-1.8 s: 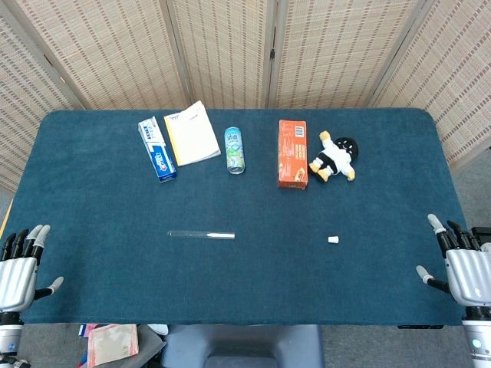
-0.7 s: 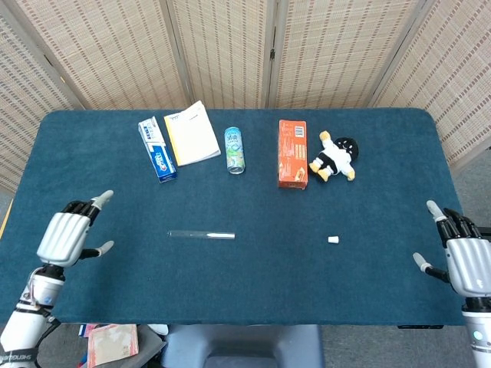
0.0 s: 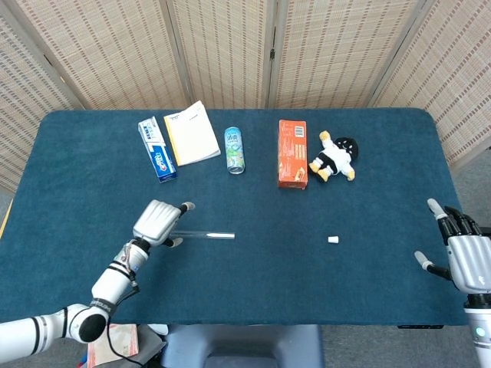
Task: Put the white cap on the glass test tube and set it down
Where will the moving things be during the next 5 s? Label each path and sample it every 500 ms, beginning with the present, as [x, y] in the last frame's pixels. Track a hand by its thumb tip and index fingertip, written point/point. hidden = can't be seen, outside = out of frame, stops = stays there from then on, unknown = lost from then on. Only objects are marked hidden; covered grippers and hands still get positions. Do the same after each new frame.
glass test tube: [201, 235] [201, 235] [201, 235] [201, 235] [201, 235] [203, 235] [202, 231] [191, 231] [183, 236] [182, 240] [183, 241]
left robot hand: [181, 240]/[193, 206] [193, 244]/[201, 215] [196, 239]/[201, 223] [199, 241]/[202, 227] [201, 240]/[204, 228] [204, 239]/[206, 229] [202, 236]/[205, 226] [189, 236]/[191, 225] [182, 241]/[184, 230] [182, 245]/[183, 234] [183, 246]/[185, 235]
right robot hand: [417, 252]/[430, 200] [422, 255]/[436, 202] [422, 254]/[437, 202] [423, 255]/[438, 202] [427, 257]/[443, 204] [429, 257]/[447, 205] [429, 254]/[443, 204] [409, 246]/[400, 223] [382, 248]/[368, 239] [364, 247]/[352, 242] [351, 244]/[339, 239]

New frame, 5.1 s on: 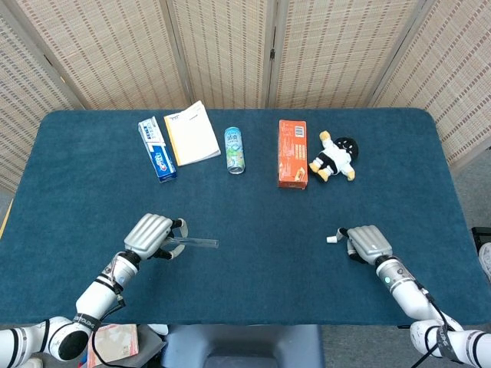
glass test tube: [183, 241] [183, 242] [183, 242] [182, 242] [182, 244] [182, 247] [183, 248] [182, 248] [181, 246] [183, 235] [196, 225]
small white cap: [331, 240] [322, 243] [319, 241] [319, 240] [319, 240] [319, 240] [319, 240] [319, 240] [319, 239] [308, 224] [281, 209]
left robot hand: [183, 246]/[185, 235] [183, 247]/[185, 237] [183, 247]/[184, 237] [183, 246]/[183, 236] [182, 249]/[183, 239] [182, 252]/[184, 242] [182, 252]/[183, 242] [182, 252]/[183, 242] [181, 250]/[182, 240] [184, 240]/[185, 229] [199, 230]/[199, 218]
right robot hand: [348, 243]/[337, 238] [336, 242]/[326, 245] [332, 241]/[318, 241] [338, 236]/[326, 226] [334, 242]/[323, 221] [328, 247]/[321, 230] [324, 246]/[318, 233] [321, 244]/[317, 235] [320, 243]/[316, 234] [309, 228]/[306, 219] [283, 213]/[279, 203]

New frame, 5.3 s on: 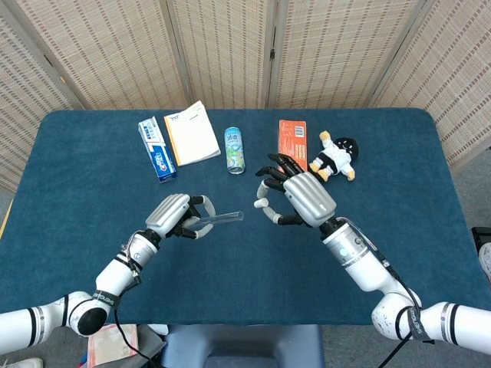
small white cap: [261, 203] [252, 210] [249, 212] [247, 212] [244, 212] [243, 213] [243, 216] [243, 220] [239, 226] [242, 231] [244, 232]
left robot hand: [212, 225]/[213, 214] [215, 225]/[216, 215] [216, 226]/[218, 215] [216, 226]/[218, 215] [216, 226]/[218, 215] [215, 226]/[217, 215] [213, 226]/[215, 216] [209, 227]/[210, 216] [204, 228]/[205, 217] [210, 230]/[211, 221] [187, 224]/[190, 209]
right robot hand: [265, 208]/[259, 197] [256, 215]/[251, 204] [253, 217]/[248, 205] [251, 217]/[246, 205] [248, 217]/[243, 206] [246, 218]/[241, 207] [247, 223]/[237, 203] [258, 229]/[240, 187] [290, 221]/[277, 175] [311, 219]/[303, 173] [338, 216]/[331, 177]

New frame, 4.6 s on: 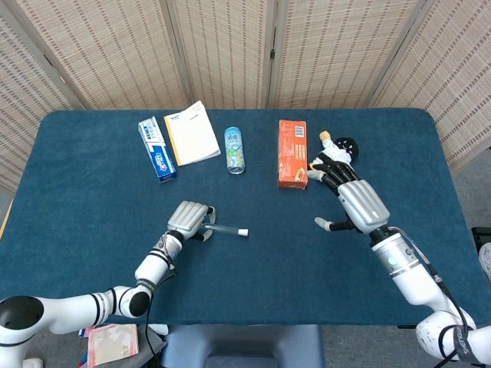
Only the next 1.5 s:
left robot hand: [211, 231]/[213, 222] [182, 222]/[184, 205] [143, 218]/[146, 195] [85, 230]/[84, 207]
right robot hand: [315, 219]/[308, 173] [344, 215]/[337, 178] [374, 216]/[367, 187] [402, 235]/[394, 212]

